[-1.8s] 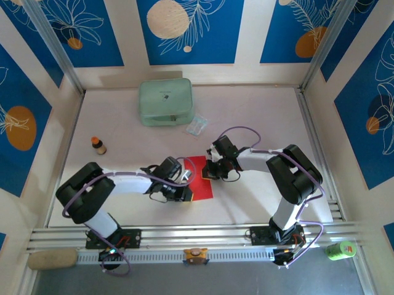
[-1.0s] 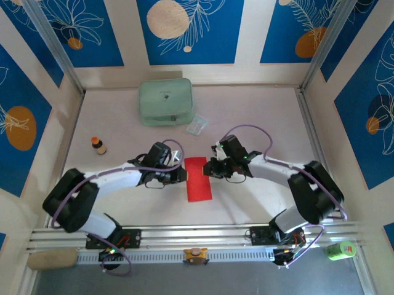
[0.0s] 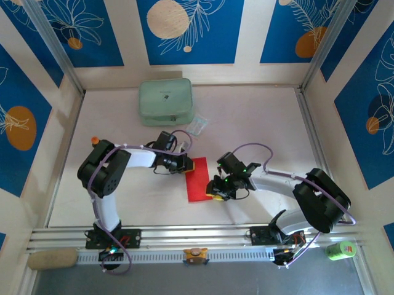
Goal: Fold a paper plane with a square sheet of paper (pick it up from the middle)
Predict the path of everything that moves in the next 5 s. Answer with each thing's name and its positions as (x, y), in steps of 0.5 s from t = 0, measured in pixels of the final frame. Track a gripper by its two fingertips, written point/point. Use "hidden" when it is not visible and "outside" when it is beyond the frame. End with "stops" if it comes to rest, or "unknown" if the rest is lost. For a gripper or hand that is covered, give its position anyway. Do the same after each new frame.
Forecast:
robot's left gripper: (192, 169)/(194, 169) (192, 169)/(194, 169) (193, 169)/(194, 169) (193, 169)/(195, 168) (191, 164)/(197, 162) (184, 164)/(191, 164) (198, 184)/(205, 191) (202, 182)/(211, 196) (203, 183)/(209, 191) (206, 187)/(206, 187) (209, 185)/(210, 185)
robot's right gripper: (208, 194)/(214, 196) (207, 195)/(213, 198) (203, 187)/(209, 190) (201, 180)/(206, 182) (204, 180)/(205, 180) (207, 176)/(209, 178) (207, 175)/(208, 175) (206, 173)/(207, 174) (207, 174)/(207, 174) (207, 171)/(211, 173) (222, 167)/(227, 170)

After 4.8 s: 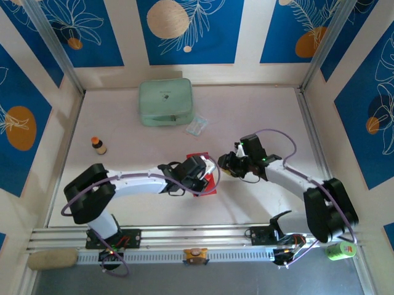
robot's left gripper: (205, 184)/(205, 184) (211, 184)/(211, 185) (208, 184)/(209, 185) (206, 184)/(206, 184) (200, 184)/(201, 184) (197, 184)/(197, 184) stops
robot's right gripper: (218, 165)/(223, 169) (223, 173)/(224, 174) (217, 183)/(217, 183) (215, 186)/(215, 186) stops

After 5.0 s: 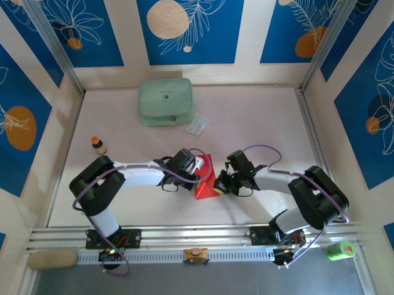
robot's right gripper: (215, 188)/(215, 188) (214, 185)/(214, 185) (204, 176)/(204, 176) (203, 179)/(203, 179) (206, 181)/(206, 181) (210, 178)/(210, 178) (214, 177)/(214, 177) (214, 173)/(215, 173) (212, 177)/(212, 177) (208, 178)/(208, 178) (207, 180)/(208, 180)

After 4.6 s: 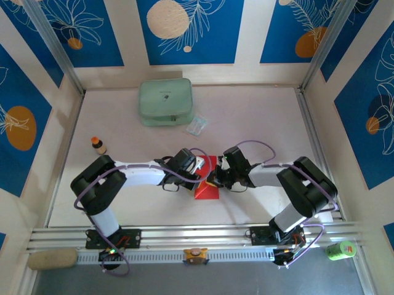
robot's left gripper: (197, 183)/(198, 183) (191, 176)/(198, 179) (207, 185)/(207, 185) (208, 189)/(208, 190) (205, 191)/(205, 191) (203, 193)/(203, 193) (200, 195)/(200, 195) (194, 199)/(195, 199) (200, 189)/(201, 189) (203, 185)/(203, 185) (202, 190)/(203, 190)

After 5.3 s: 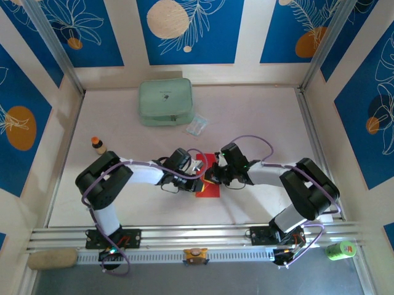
robot's left gripper: (202, 190)/(203, 190) (202, 189)/(202, 190) (202, 189)/(202, 190) (202, 189)/(202, 189) (203, 187)/(203, 187) (209, 185)/(209, 185) (208, 184)/(208, 184) (206, 187)/(206, 187) (203, 190)/(204, 190) (200, 192)/(201, 192) (194, 195)/(194, 195)
robot's right gripper: (205, 178)/(205, 178) (207, 180)/(207, 181) (214, 174)/(215, 174) (213, 172)/(213, 172) (213, 177)/(213, 177) stops

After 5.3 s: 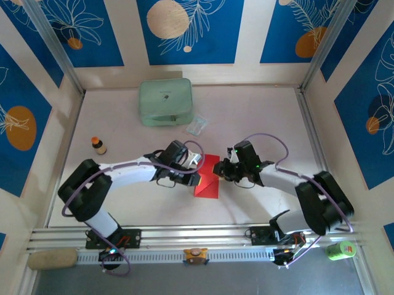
red folded paper: (207, 176) (207, 176) (206, 178) (205, 177) (205, 176) (204, 176) (204, 177) (204, 177) (207, 175) (221, 168) (231, 162)
robot's left gripper: (199, 182)/(199, 182) (200, 181)/(200, 182) (199, 184)/(199, 184) (199, 184)/(200, 184) (199, 184)/(200, 184) (199, 184)/(200, 184) (199, 184)/(200, 184) (198, 184)/(200, 184) (196, 182)/(199, 182) (184, 168)/(189, 169) (162, 162)/(172, 163)
robot's right gripper: (214, 171)/(217, 173) (214, 184)/(219, 187) (214, 189)/(221, 193) (211, 189)/(218, 192) (208, 177)/(215, 181) (210, 175)/(216, 179) (213, 177)/(216, 179) (213, 176)/(215, 178) (214, 176)/(215, 176) (228, 159)/(228, 159) (231, 157)/(231, 157)

